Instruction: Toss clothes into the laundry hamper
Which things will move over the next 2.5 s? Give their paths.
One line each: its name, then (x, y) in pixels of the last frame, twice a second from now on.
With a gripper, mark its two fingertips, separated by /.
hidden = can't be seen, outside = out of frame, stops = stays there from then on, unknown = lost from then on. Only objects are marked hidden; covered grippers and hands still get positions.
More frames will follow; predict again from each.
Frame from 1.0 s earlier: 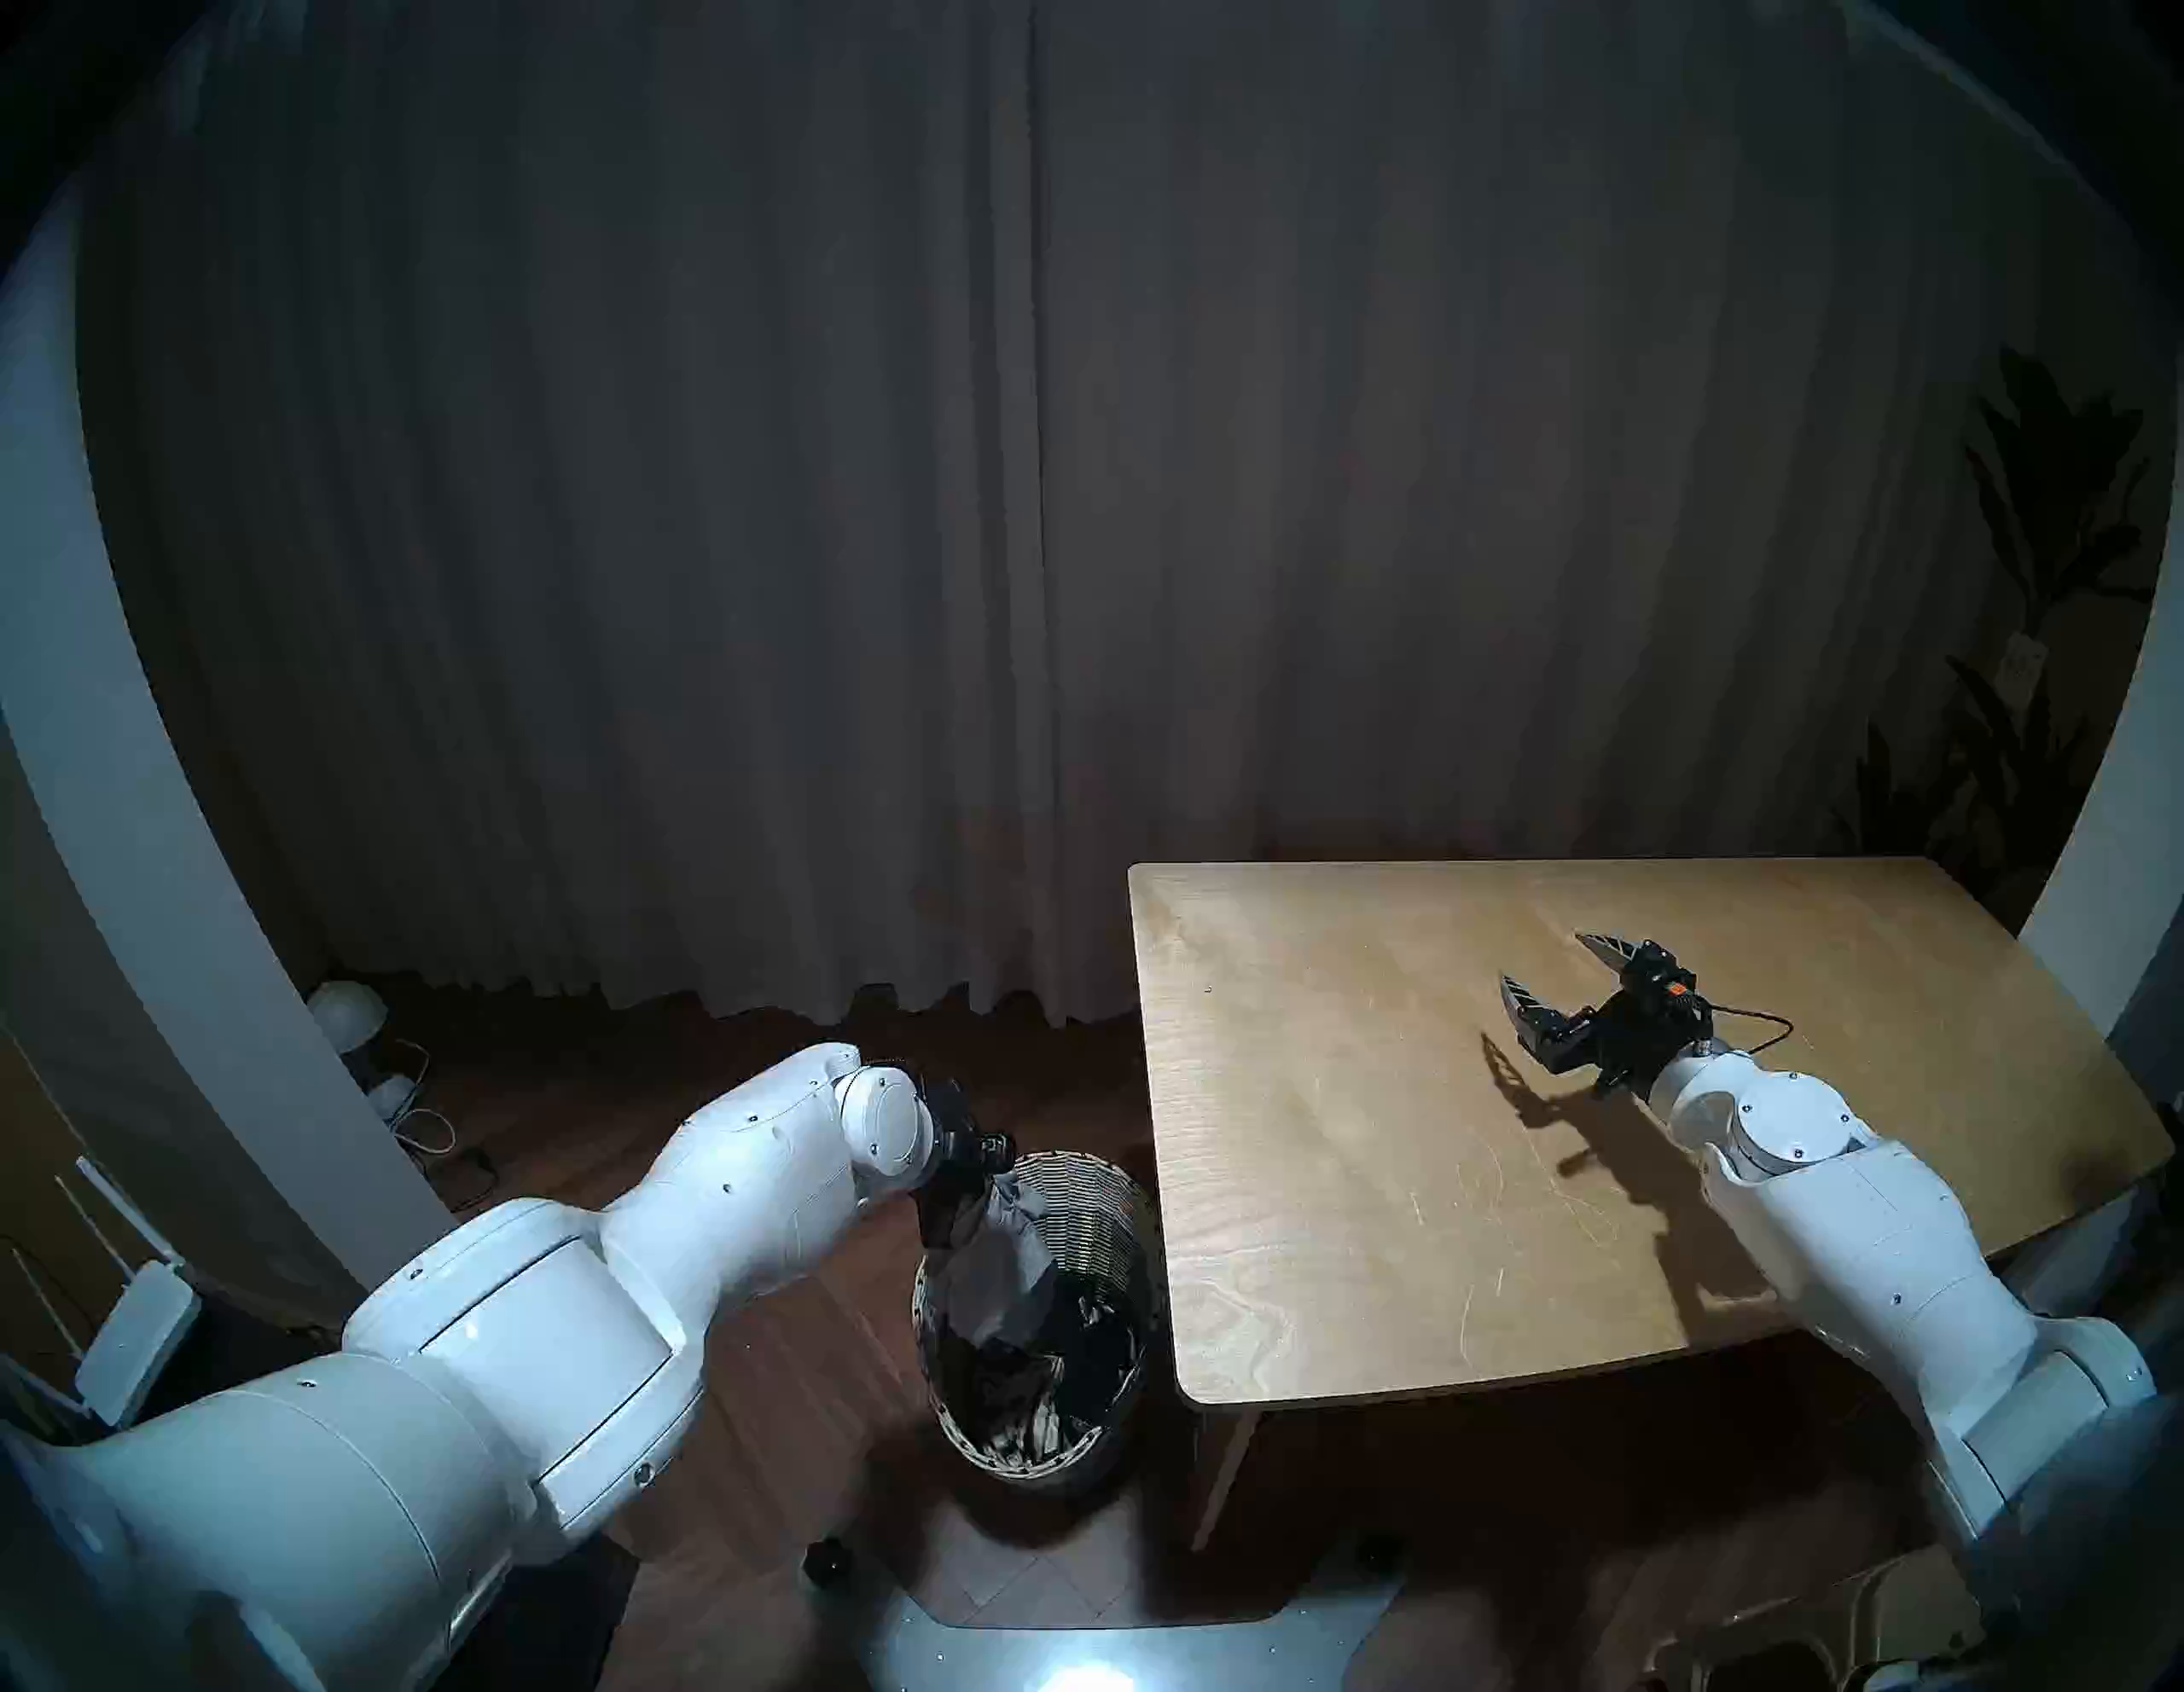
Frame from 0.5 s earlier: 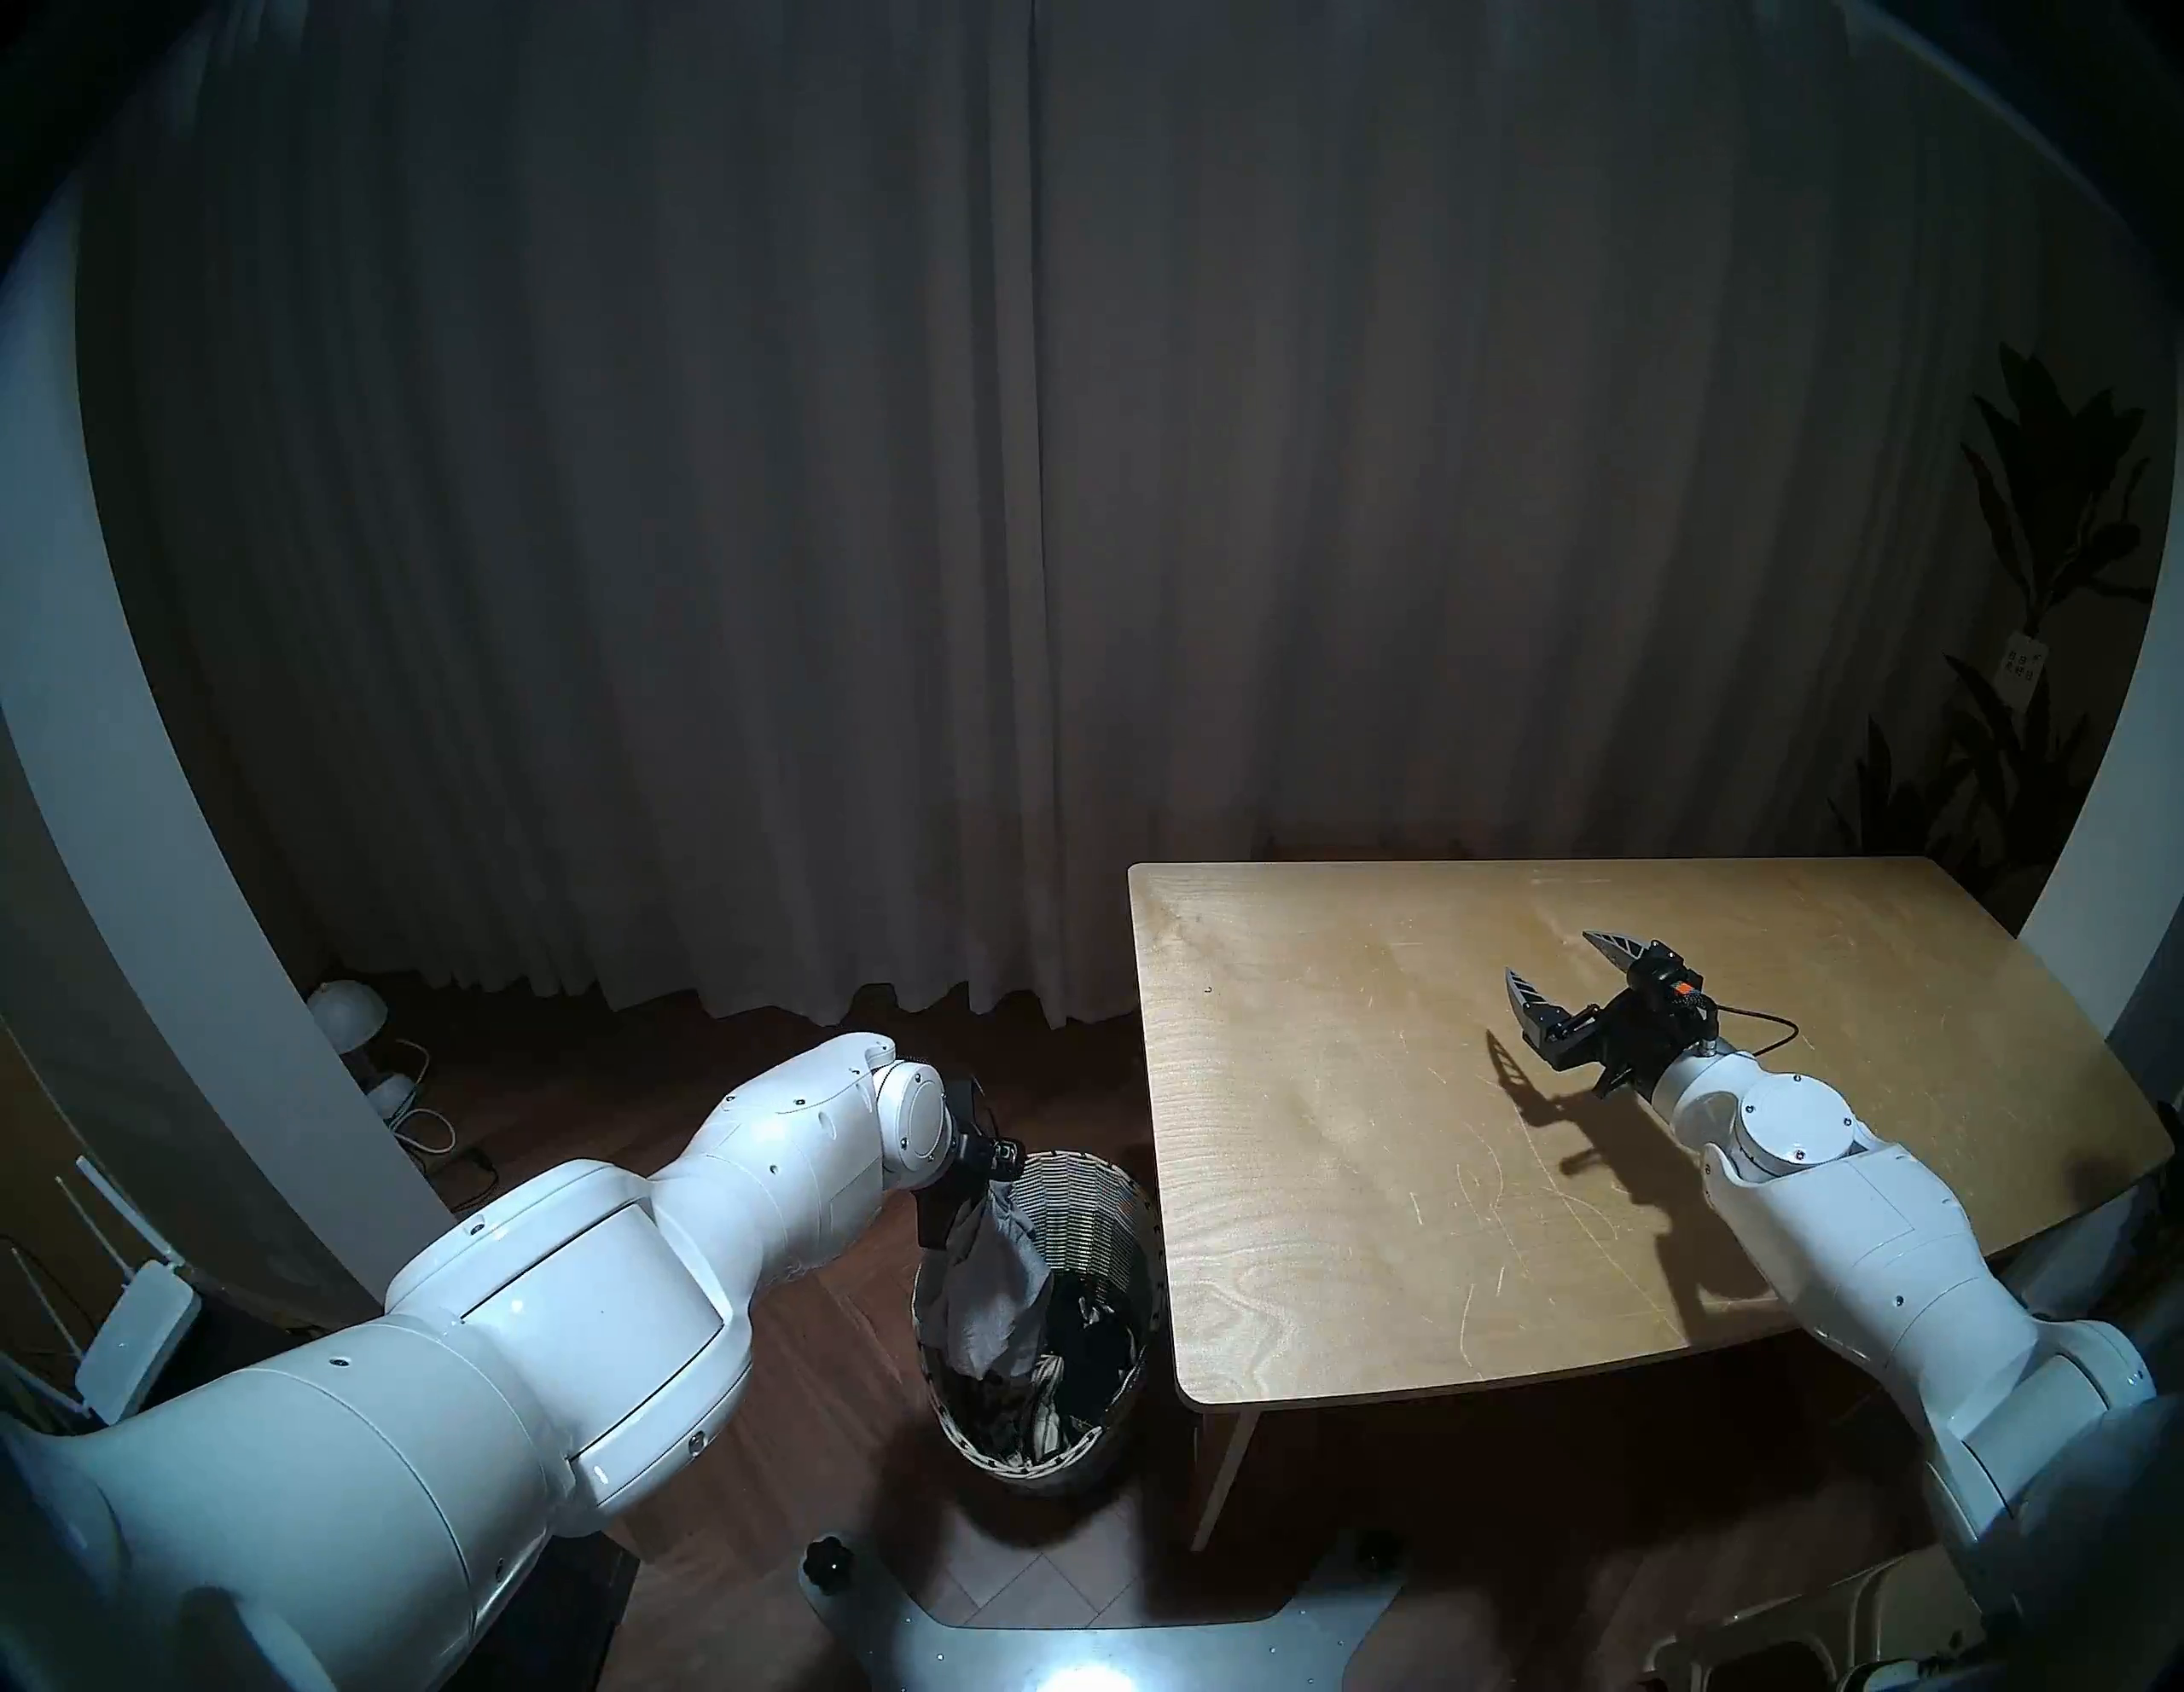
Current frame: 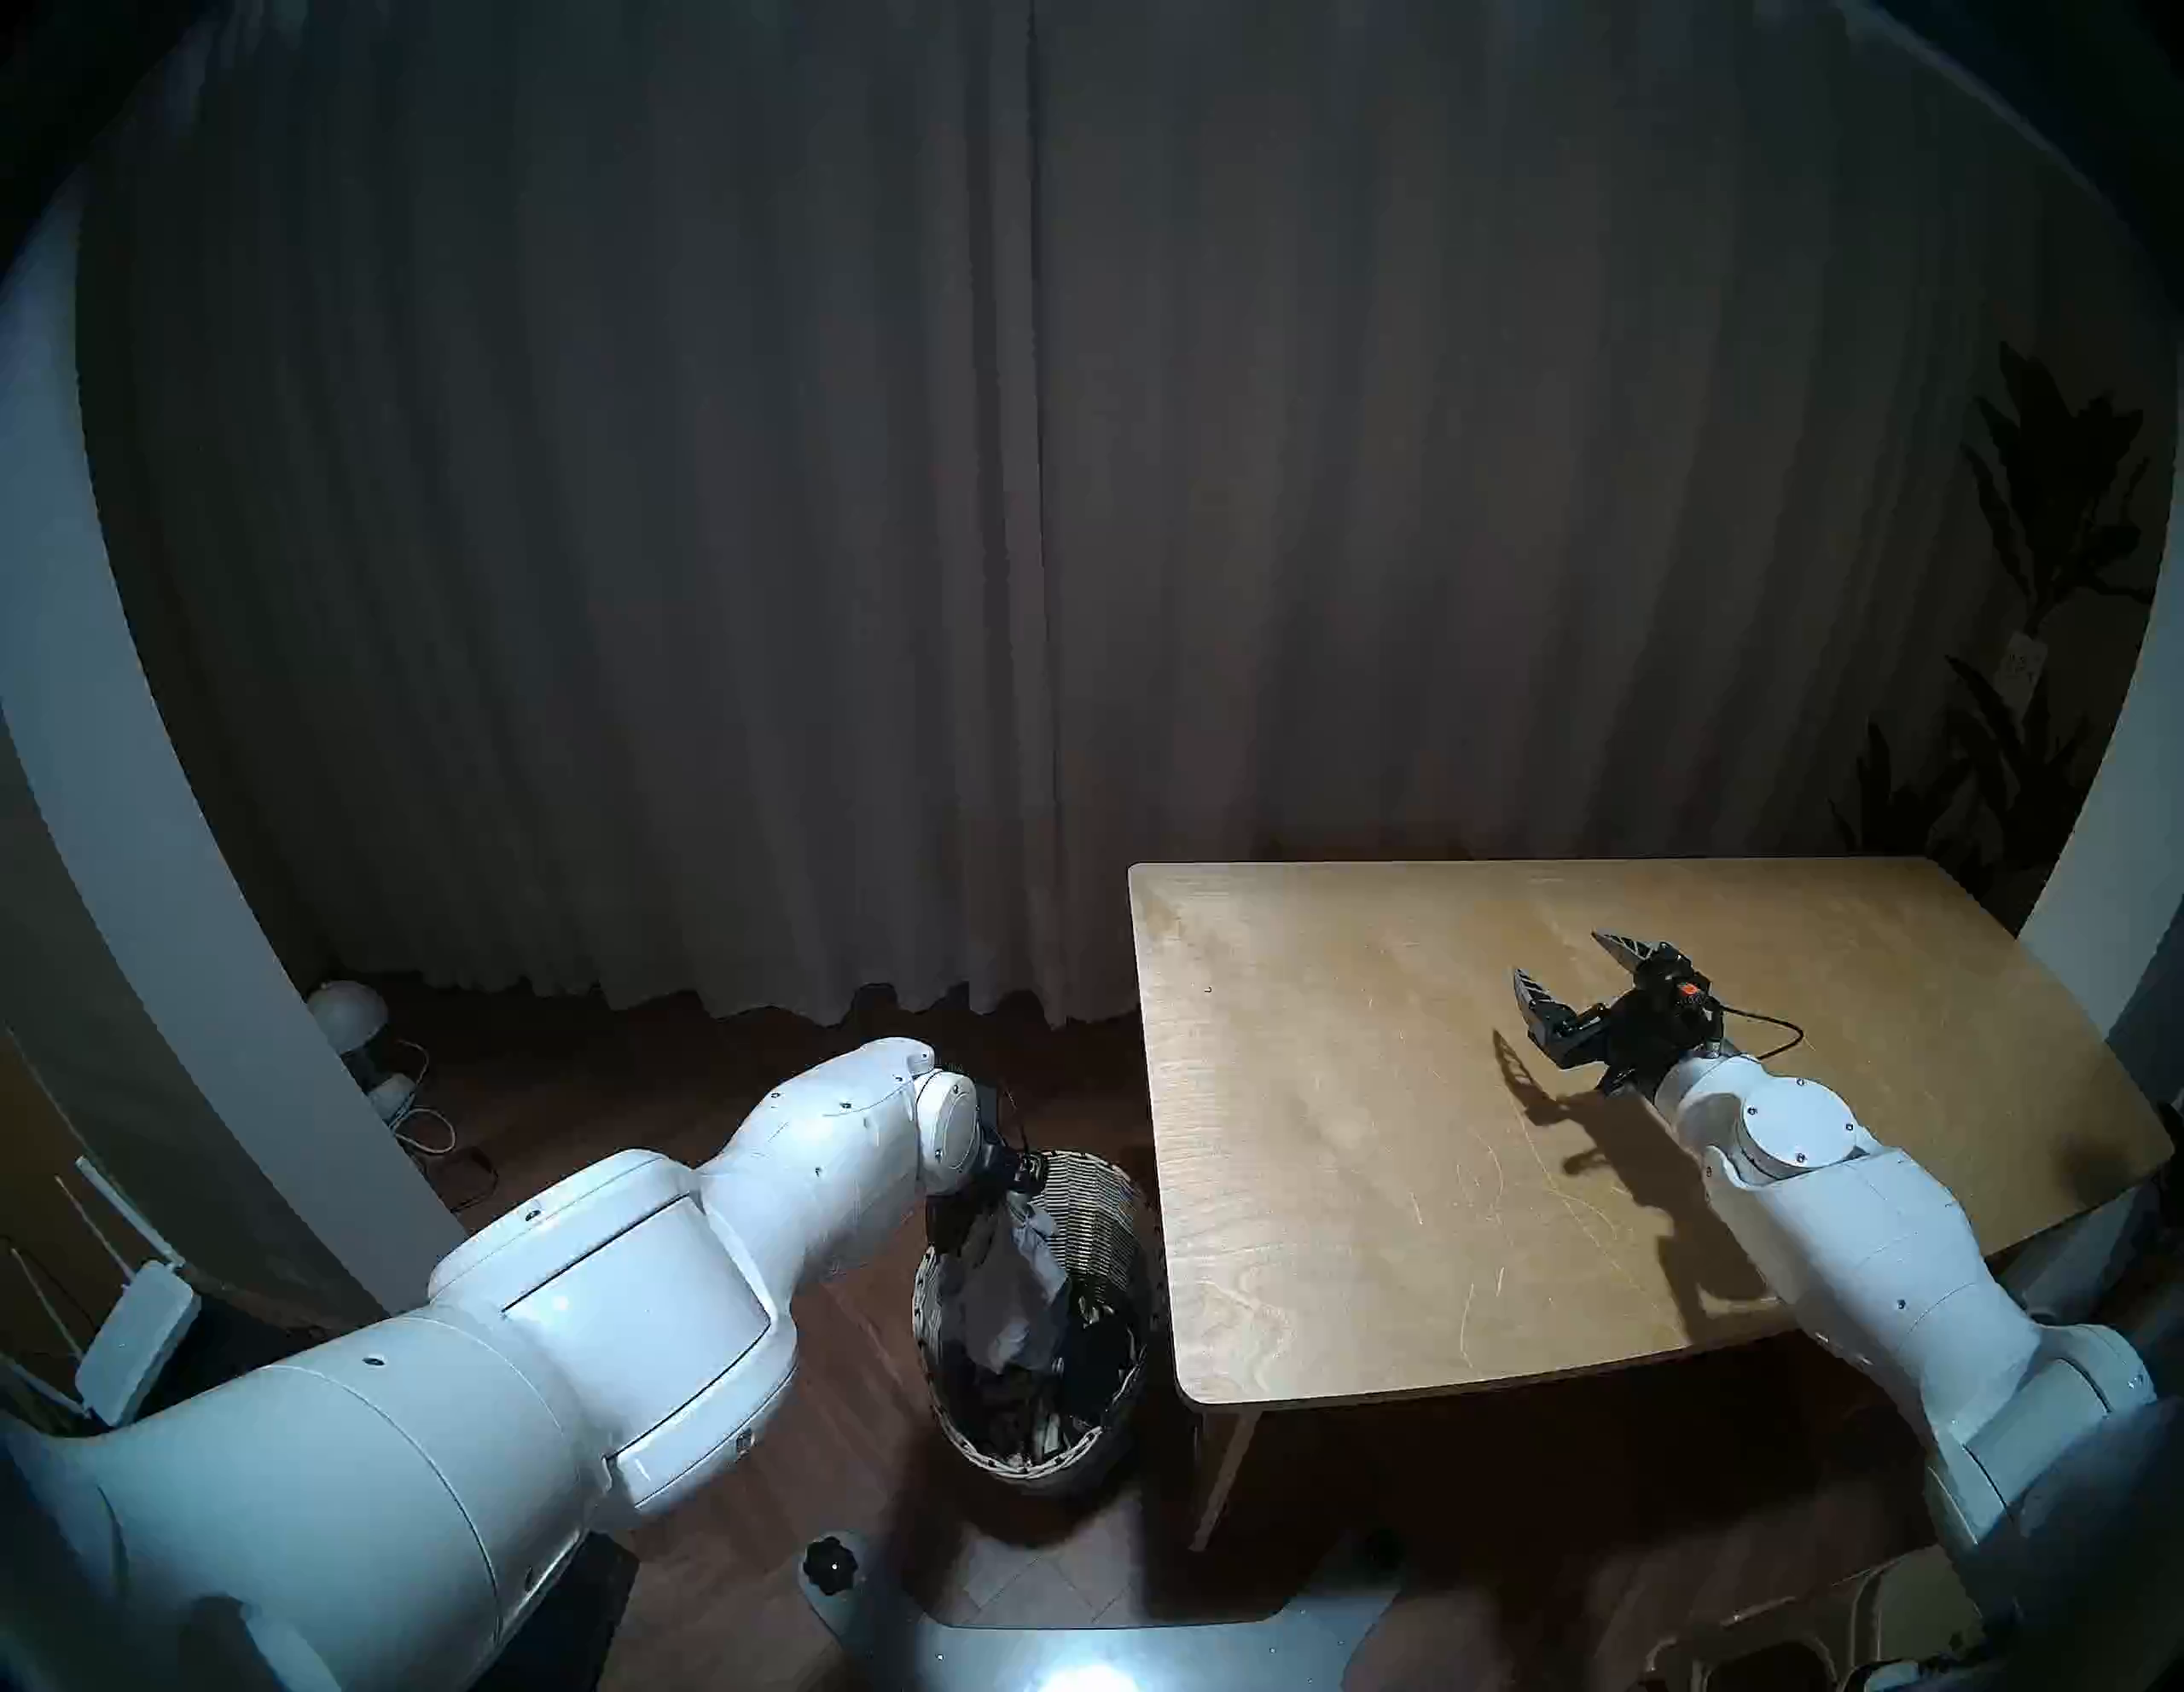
gray garment: (1007, 1293) (1018, 1326) (1029, 1358) stops
robot's left gripper: (1006, 1188)/(1005, 1190) (1008, 1167)/(1002, 1189) (1089, 1005)/(1089, 1007) (973, 775)/(975, 777) (930, 752)/(932, 753) (932, 719)/(937, 721)
robot's right gripper: (1589, 934)/(1515, 965) (1588, 932)/(1513, 962) (1556, 907)/(1481, 938) (1541, 808)/(1463, 842) (1457, 713)/(1376, 750) (1375, 708)/(1294, 748)

